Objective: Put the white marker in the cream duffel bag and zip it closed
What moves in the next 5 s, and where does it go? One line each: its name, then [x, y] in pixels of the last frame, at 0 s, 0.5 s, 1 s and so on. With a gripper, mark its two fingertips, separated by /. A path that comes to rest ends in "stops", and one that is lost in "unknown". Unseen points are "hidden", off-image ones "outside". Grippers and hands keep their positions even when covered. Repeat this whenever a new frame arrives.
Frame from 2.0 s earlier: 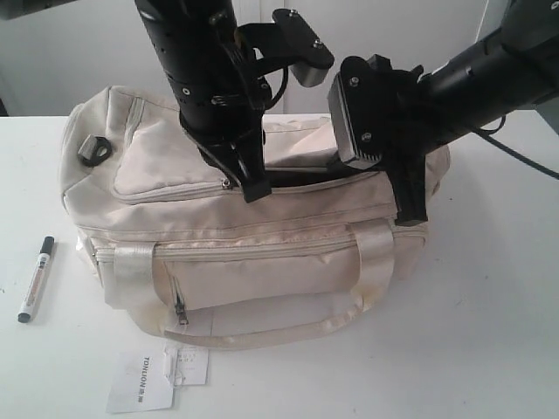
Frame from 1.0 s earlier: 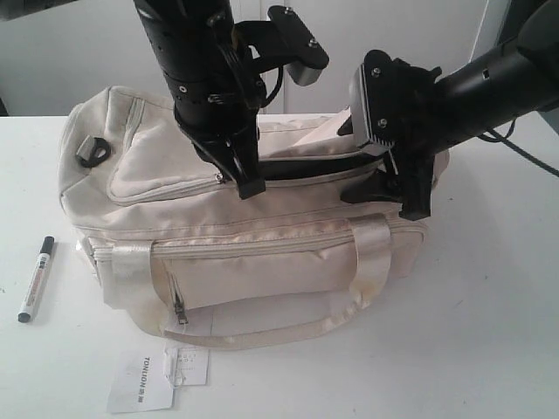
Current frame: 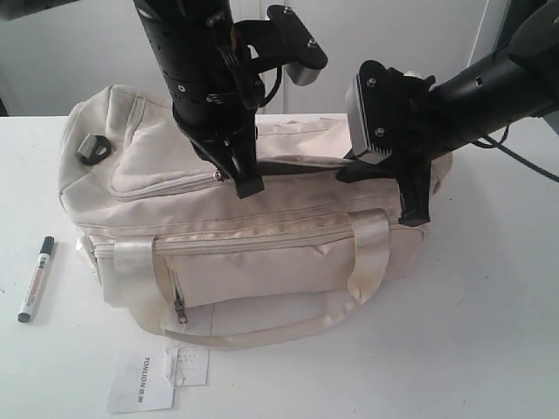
left gripper: [250, 192]/[229, 179] [227, 179]/[206, 171] [212, 185]/[190, 180] [192, 173]/[171, 168] [180, 168]/[157, 170] [166, 164]/[144, 168] [148, 146]/[126, 156] [135, 144]/[116, 160] [124, 144]/[108, 166] [119, 140]/[104, 162] [122, 138]/[109, 161]
right gripper: [415, 223]/[340, 176] [418, 220]/[342, 174] [418, 222]/[343, 175] [418, 221]/[343, 174] [417, 221]/[343, 174] [416, 221]/[343, 173] [415, 219]/[343, 172] [414, 220]/[341, 173] [412, 220]/[340, 177] [368, 198]/[325, 175] [291, 175]/[273, 161]

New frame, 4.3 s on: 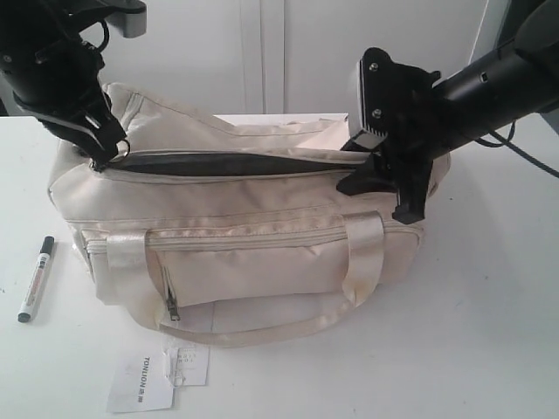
cream duffel bag: [248, 211] [248, 211] [249, 211] [249, 211] [249, 211] [249, 211] [250, 210] [250, 210] [250, 210] [240, 210] [234, 211]
left gripper: [118, 141]/[103, 162] [121, 139]/[107, 161] [124, 137]/[112, 161] [124, 137]/[112, 161] [122, 138]/[110, 161] [121, 140]/[107, 161] [122, 138]/[108, 156] [115, 131]/[101, 152] [115, 132]/[102, 152] [102, 135]/[87, 153] [97, 136]/[80, 156]
right gripper: [408, 219]/[340, 187] [307, 168]/[302, 158] [267, 186]/[229, 166] [255, 192]/[213, 166] [250, 194]/[213, 163] [245, 197]/[212, 161] [250, 188]/[215, 146] [254, 190]/[216, 148] [258, 193]/[219, 151] [264, 182]/[217, 155] [216, 202]/[170, 184]

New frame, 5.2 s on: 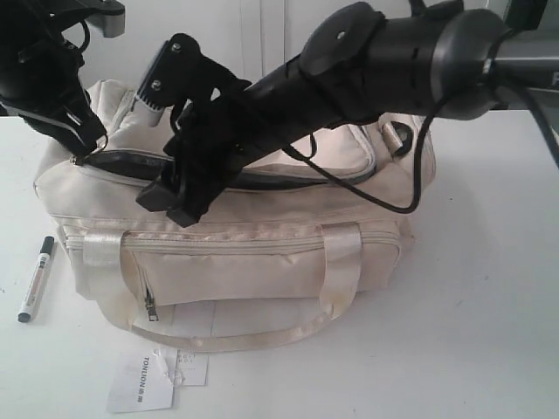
cream duffel bag: [234, 211] [236, 211] [238, 211] [240, 211] [242, 211] [245, 212] [249, 213] stops
left gripper: [100, 135]/[83, 156] [101, 135]/[85, 156] [102, 135]/[86, 156] [108, 134]/[89, 154] [114, 133]/[92, 151] [113, 132]/[89, 149] [91, 119]/[74, 142] [78, 112]/[68, 142] [68, 137]/[65, 171] [68, 155]/[79, 205] [80, 144]/[89, 192]
right gripper: [182, 221]/[141, 202] [182, 227]/[146, 193] [182, 234]/[151, 184] [185, 232]/[154, 183] [189, 231]/[157, 182] [195, 232]/[162, 183] [202, 236]/[170, 189] [196, 232]/[170, 188] [192, 231]/[171, 188] [190, 229]/[171, 189] [181, 214]/[165, 187]

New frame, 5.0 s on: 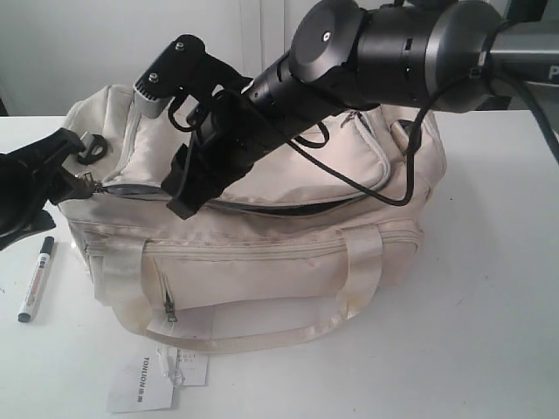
cream duffel bag: [252, 214] [252, 214] [252, 214] [252, 211] [252, 202] [252, 193] [252, 188] stops
left gripper: [80, 144]/[89, 192] [84, 147]/[76, 210] [84, 147]/[76, 211] [85, 147]/[77, 210] [85, 145]/[77, 209] [85, 148]/[77, 211] [82, 151]/[83, 204] [52, 170]/[59, 202] [20, 204]/[11, 227] [39, 223]/[19, 256] [52, 234]/[27, 274]
right gripper: [181, 214]/[165, 187] [205, 230]/[182, 203] [198, 239]/[178, 207] [191, 193]/[179, 159] [189, 111]/[179, 88] [186, 70]/[177, 49] [184, 45]/[177, 25] stops

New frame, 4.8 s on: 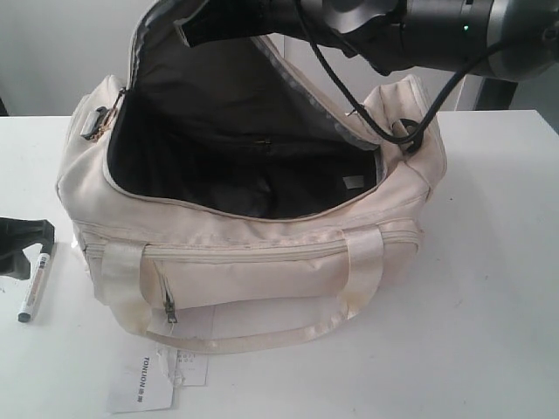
white marker: [36, 279] [36, 279] [36, 279] [36, 279] [36, 279] [35, 280] [32, 281] [12, 263] hidden hidden hidden
left gripper: [50, 234]/[24, 274] [55, 234]/[31, 273] [61, 235]/[38, 272] [66, 236]/[44, 273] [70, 244]/[48, 280] [73, 250]/[50, 285] [72, 249]/[42, 285] [53, 226]/[20, 262] [19, 200]/[2, 232] outside [10, 117]/[2, 59]

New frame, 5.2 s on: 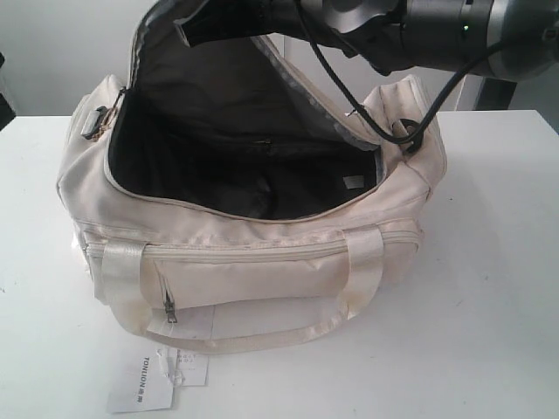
white marker: hidden hidden hidden [182, 63] [229, 141] [276, 220] stops
left gripper: [10, 117]/[2, 59] [72, 94]/[62, 82] [133, 71]/[122, 105] [178, 55]/[167, 125] [160, 70]/[156, 129] [142, 86]/[144, 133] [52, 142]/[45, 155] [58, 209]/[49, 225] outside outside [84, 112]/[50, 125]

